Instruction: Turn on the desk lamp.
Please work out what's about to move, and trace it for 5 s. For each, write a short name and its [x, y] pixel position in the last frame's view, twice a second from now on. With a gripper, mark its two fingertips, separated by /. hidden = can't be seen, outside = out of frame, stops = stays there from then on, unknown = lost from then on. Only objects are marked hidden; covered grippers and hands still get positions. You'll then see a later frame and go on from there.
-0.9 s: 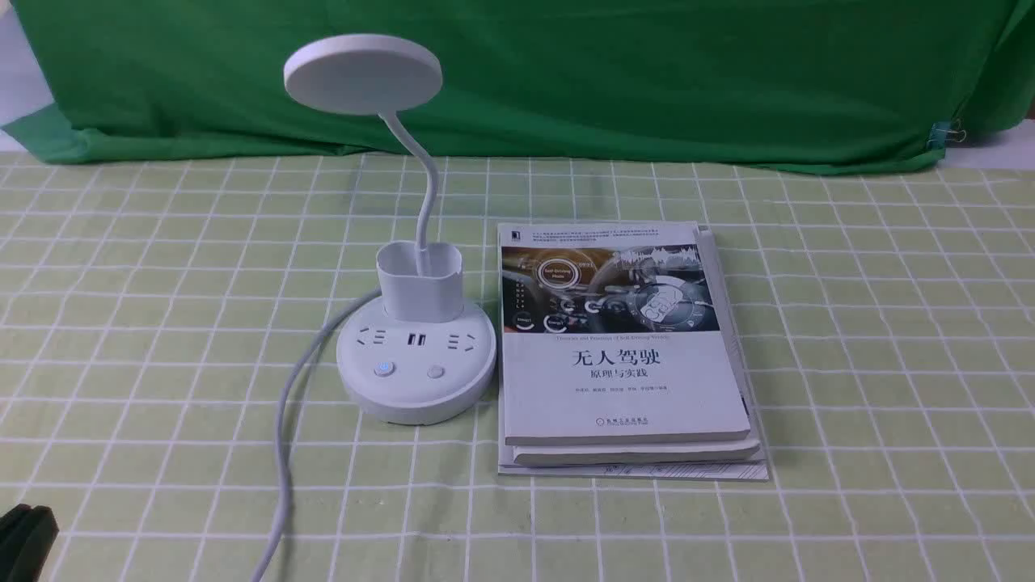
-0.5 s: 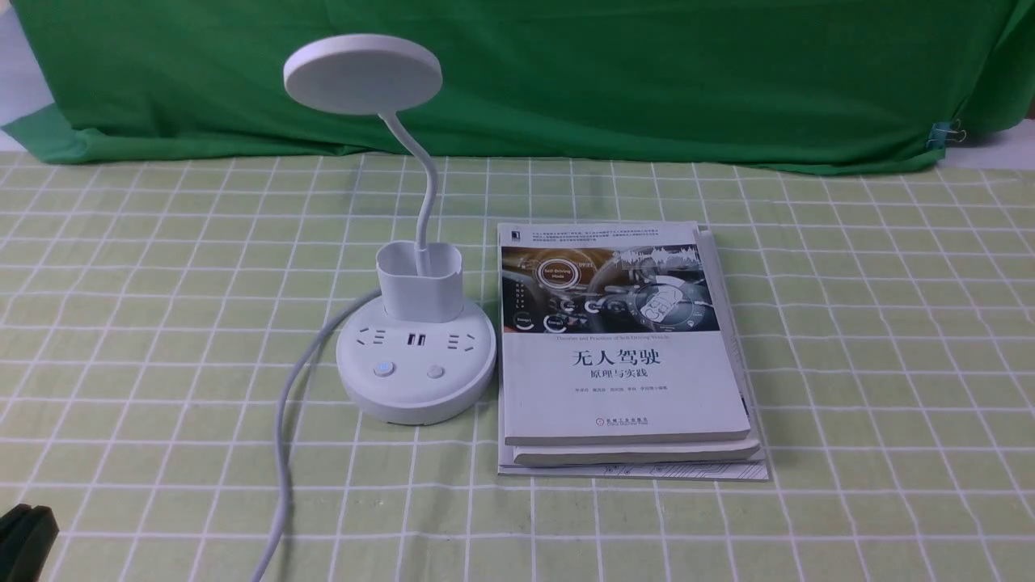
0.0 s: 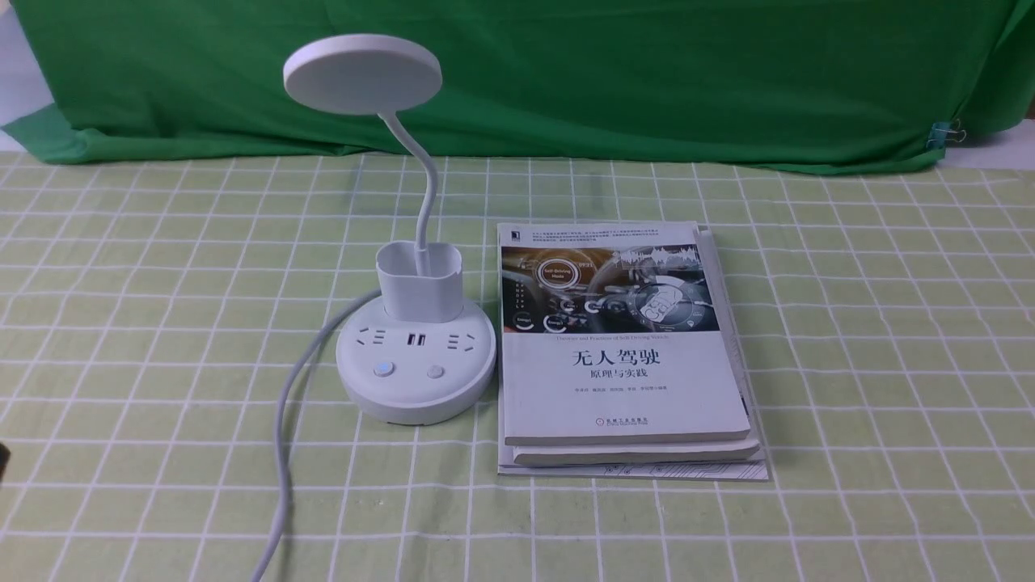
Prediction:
robot's left gripper: outside outside [100, 341]/[104, 341] [255, 373]/[257, 373] [422, 365]/[424, 366] [435, 358]/[437, 359] [439, 359]/[441, 360] [439, 365]/[441, 366] [431, 343]/[433, 344] [317, 430]/[320, 431] [173, 434]/[177, 435]

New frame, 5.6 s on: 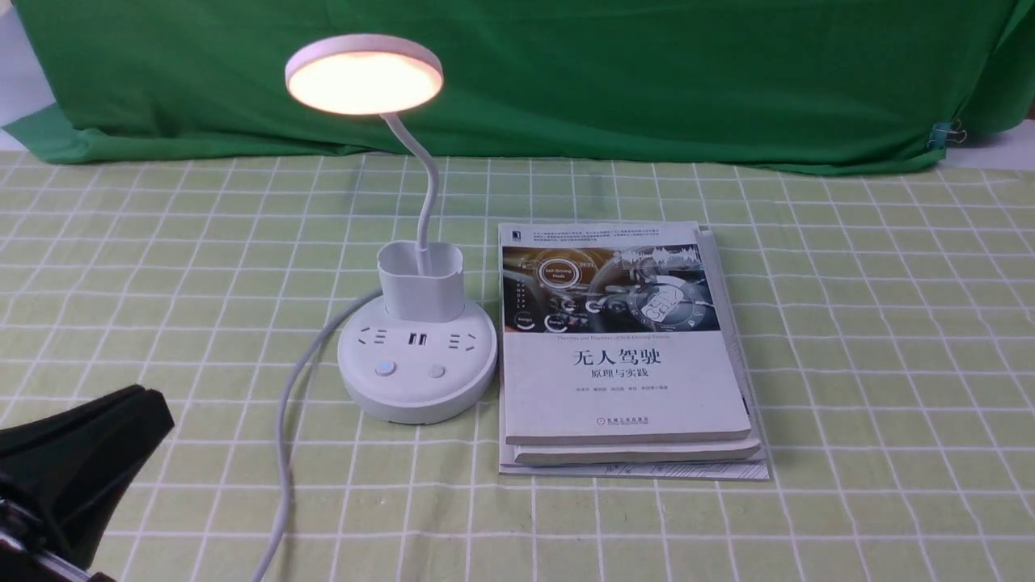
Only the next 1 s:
robot's left gripper: [149, 410]/[153, 411] [15, 473]/[19, 474] [4, 523]/[8, 524]

